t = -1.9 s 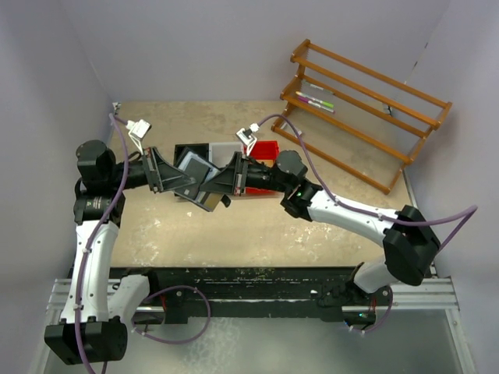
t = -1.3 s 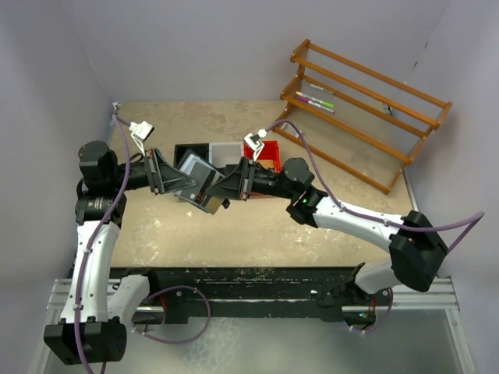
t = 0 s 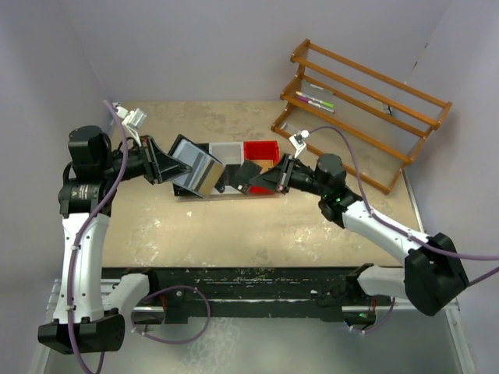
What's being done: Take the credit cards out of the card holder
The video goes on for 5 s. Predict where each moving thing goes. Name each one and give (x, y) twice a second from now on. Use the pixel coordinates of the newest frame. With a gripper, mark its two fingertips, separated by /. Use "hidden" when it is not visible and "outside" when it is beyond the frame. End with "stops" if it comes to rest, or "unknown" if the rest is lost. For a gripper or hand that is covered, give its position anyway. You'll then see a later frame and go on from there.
card holder with clear sleeves: (196, 166) (188, 175) (190, 180) (192, 181) (195, 184) (198, 191) (200, 193) (205, 198) (205, 197) (205, 187) (206, 177)
black card with chip: (245, 176) (236, 153) (230, 165) (229, 172) (230, 175) (230, 175) (230, 175) hidden hidden hidden hidden
gold card with black stripe: (208, 177) (198, 185) (201, 190) (202, 191) (205, 195) (209, 203) (209, 207) (211, 214) (211, 214) (208, 205) (205, 196)
robot's left gripper: (189, 165)/(191, 166) (183, 174)/(185, 175) (185, 178)/(187, 179) (186, 179)/(188, 180) (189, 181)/(191, 182) (192, 188)/(193, 190) (192, 187)/(195, 194) (194, 187)/(194, 189) (195, 186)/(195, 186) (192, 183)/(196, 191) (195, 189)/(196, 195)
robot's right gripper: (249, 182)/(249, 182) (239, 156)/(239, 156) (232, 172)/(232, 172) (227, 171)/(237, 170) (217, 140)/(232, 130) (198, 182)/(200, 172) (198, 182)/(198, 182) (211, 184)/(211, 183) (200, 189)/(200, 184) (201, 186)/(202, 184) (212, 160)/(212, 159)

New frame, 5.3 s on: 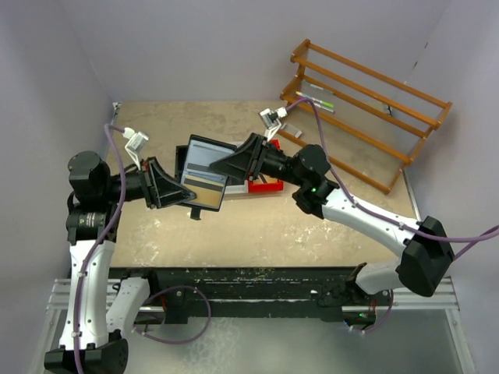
card holder with clear sleeves: (207, 173) (206, 175) (210, 169) (210, 177) (210, 183) (204, 182) (203, 184) (195, 192) (197, 193) stops
robot's right gripper: (210, 164)/(210, 162) (210, 175)/(210, 174) (215, 172)/(215, 171) (214, 176)/(214, 175) (233, 159)/(239, 157) (214, 180)/(218, 173) (207, 192)/(210, 187) (201, 196)/(202, 196) (203, 200)/(203, 200) (210, 203)/(211, 202) (209, 195)/(209, 195)

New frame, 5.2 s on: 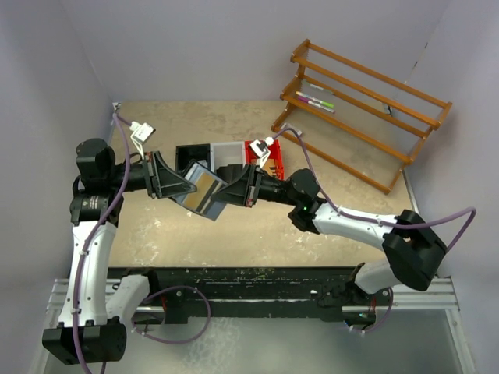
gold card with black stripe: (203, 194) (205, 193) (205, 192) (227, 193) (256, 165) (264, 162) (267, 170) stops
robot's left gripper: (196, 184)/(196, 185) (196, 183)/(196, 183) (196, 182)/(196, 182) (196, 180)/(196, 180) (191, 173)/(192, 174) (190, 182)/(192, 182) (191, 185)/(192, 186) (192, 185)/(193, 186) (194, 187)/(195, 187) (193, 186)/(194, 187) (187, 183)/(192, 190)
robot's right gripper: (210, 197)/(210, 197) (216, 201)/(216, 201) (214, 196)/(213, 196) (233, 198)/(233, 198) (262, 164)/(262, 164) (272, 166)/(272, 166) (269, 167)/(272, 167) (235, 153)/(254, 148) (217, 203)/(217, 190) (214, 204)/(214, 203) (207, 196)/(208, 196)

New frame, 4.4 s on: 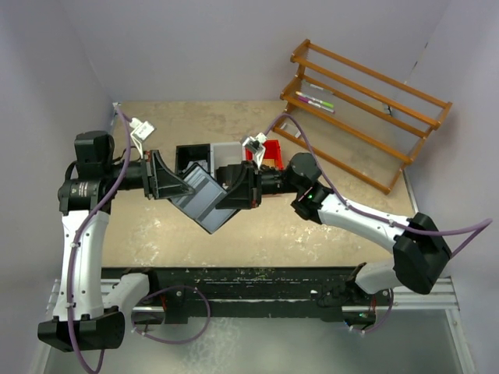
card holder with clear sleeves: (204, 198) (205, 199) (205, 199) (202, 197) (197, 195) (195, 193) (193, 193) (193, 193) (191, 194) (190, 199) (194, 199)
robot's left gripper: (194, 186)/(194, 187) (187, 182)/(191, 188) (191, 187)/(193, 191) (188, 187)/(193, 197) (181, 186)/(189, 199) (176, 184)/(185, 196) (176, 185)/(183, 196) (172, 180)/(178, 187) (170, 174)/(175, 178) (185, 184)/(187, 187) (189, 186)/(190, 188)
robot's right gripper: (215, 205)/(215, 204) (207, 198)/(207, 197) (208, 197)/(209, 196) (203, 189)/(204, 189) (196, 187)/(197, 187) (194, 186)/(195, 186) (189, 187)/(190, 188) (192, 188)/(193, 189) (194, 197)/(195, 197) (194, 204)/(195, 204) (202, 204)/(204, 201)

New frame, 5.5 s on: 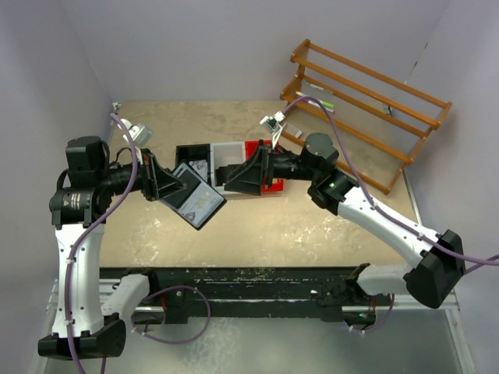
card holder with clear sleeves: (193, 196) (194, 194) (196, 195) (198, 199) (202, 202) (202, 201) (198, 190) (198, 182) stops
plain black card: (182, 189) (184, 186) (188, 187) (188, 195) (191, 199) (194, 200) (191, 190) (191, 182) stops
robot's left gripper: (186, 181)/(187, 183) (187, 179)/(188, 180) (191, 179)/(194, 182) (196, 190)/(196, 193) (197, 197)/(197, 198) (197, 198)/(196, 199) (193, 189)/(194, 189) (192, 180)/(193, 180) stops
robot's right gripper: (224, 187)/(228, 178) (213, 194)/(216, 185) (203, 206)/(203, 206) (208, 208)/(208, 206) (213, 213)/(213, 211) (217, 211)/(217, 208) (237, 172)/(246, 165) (201, 191)/(206, 186) (198, 188)/(202, 185) (197, 190)/(201, 189) (199, 191)/(199, 191)

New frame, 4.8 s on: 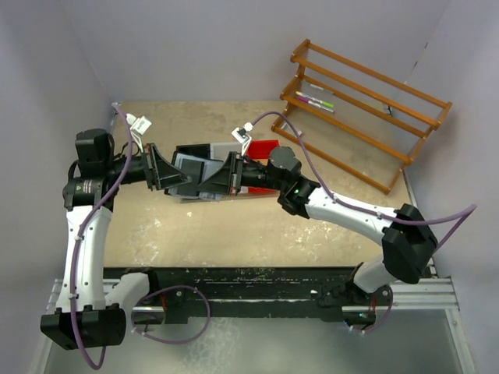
card holder with clear sleeves: (196, 177) (196, 184) (198, 186) (198, 185) (199, 184) (197, 179) (190, 180) (186, 184) (187, 186) (188, 188) (192, 191)
plain black card: (190, 178) (193, 185) (196, 187) (197, 187) (203, 187) (225, 179) (236, 167) (232, 164) (226, 170) stops
robot's left gripper: (193, 177)/(194, 178) (194, 182)/(194, 183) (196, 185)/(196, 186) (195, 183)/(196, 184) (196, 183)/(196, 183) (194, 177)/(194, 177) (183, 178)/(185, 179) (183, 184)/(184, 185) (184, 186)/(186, 187) (183, 186)/(185, 187) (189, 192)/(190, 194)
robot's right gripper: (197, 188)/(197, 188) (200, 195)/(200, 195) (207, 197)/(207, 197) (204, 190)/(204, 189) (208, 192)/(208, 192) (233, 186)/(233, 186) (243, 164)/(243, 164) (233, 167)/(233, 167) (228, 174)/(231, 174) (221, 151)/(240, 146) (195, 192)/(200, 174)

